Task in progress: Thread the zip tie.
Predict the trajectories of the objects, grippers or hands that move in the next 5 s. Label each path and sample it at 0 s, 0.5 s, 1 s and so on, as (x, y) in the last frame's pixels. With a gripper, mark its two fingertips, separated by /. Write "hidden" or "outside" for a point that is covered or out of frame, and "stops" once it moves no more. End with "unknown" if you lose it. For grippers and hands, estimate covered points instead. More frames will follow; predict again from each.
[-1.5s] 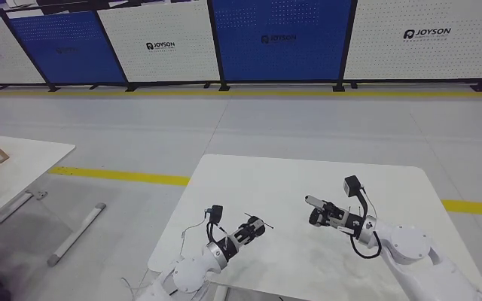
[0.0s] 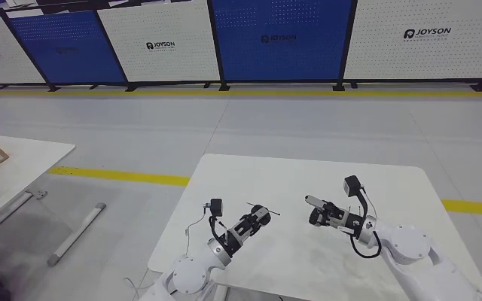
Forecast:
robot's right gripper: (307, 197)/(310, 214) (330, 192)/(344, 205) (333, 198)/(356, 208) (345, 209)/(374, 208) (347, 218)/(379, 216) (337, 216)/(367, 214) (333, 219)/(363, 217) (339, 212)/(374, 213) (338, 208)/(376, 211) (337, 209)/(375, 210) (348, 216)/(370, 218)

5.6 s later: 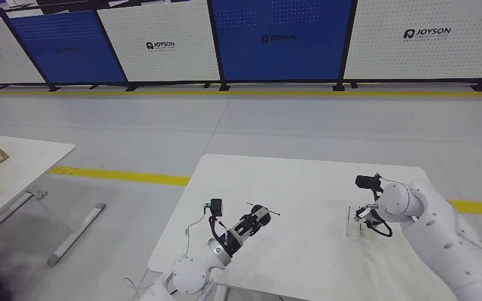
black zip tie: (264, 208) (264, 208) (264, 208) (264, 208) (264, 208) (264, 208) (266, 209) (269, 209) (273, 210) (291, 229) (282, 214)
black zip tie: (360, 221) (360, 222) (363, 217) (366, 210) (368, 208) (365, 208) (362, 215) (360, 219) (358, 222) stops
robot's left gripper: (267, 207)/(267, 207) (267, 207)/(267, 207) (267, 207)/(267, 207) (267, 207)/(267, 207) (267, 207)/(267, 207) (267, 207)/(267, 207) (267, 207)/(267, 207) (267, 207)/(267, 207) (277, 209)/(277, 209) (295, 227)/(295, 227) (285, 210)/(285, 210)
robot's right gripper: (353, 219)/(367, 221) (355, 220)/(362, 221) (358, 217)/(359, 217) (365, 208)/(366, 208) (365, 208)/(366, 208) (360, 210)/(361, 210) (361, 211)/(362, 211) (355, 219)/(355, 219) stops

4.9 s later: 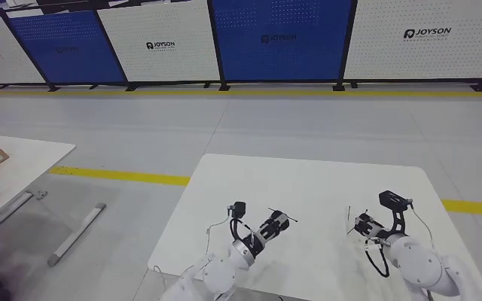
black zip tie: (358, 222) (353, 217) (337, 223) (333, 219) (329, 215) (327, 216) (326, 217) (324, 217) (323, 217) (319, 217) (313, 214)
robot's right gripper: (355, 219)/(355, 219) (350, 213)/(350, 214) (333, 218)/(333, 218) (331, 208)/(331, 208) (328, 208)/(328, 208) (320, 211)/(320, 211) (317, 214)/(317, 214) (315, 214)/(316, 214) (320, 214)/(321, 214) (316, 211)/(316, 211) (311, 208)/(311, 209)

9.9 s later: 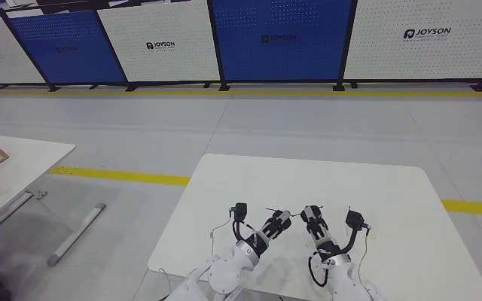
black zip tie: (307, 212) (306, 213) (304, 214) (303, 216) (302, 215) (301, 215) (301, 214) (299, 214) stops

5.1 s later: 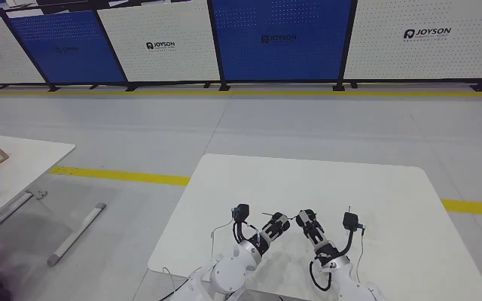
robot's left gripper: (286, 215)/(287, 215) (286, 214)/(286, 214) (286, 213)/(286, 213) (285, 214)/(285, 213) (285, 213)/(285, 213) (285, 213)/(285, 213) (287, 213)/(287, 213) (275, 212)/(286, 203) (282, 208)/(282, 208) stops
robot's right gripper: (299, 210)/(300, 210) (298, 210)/(300, 212) (298, 210)/(298, 211) (299, 208)/(302, 212) (301, 208)/(308, 217) (303, 210)/(303, 210) stops

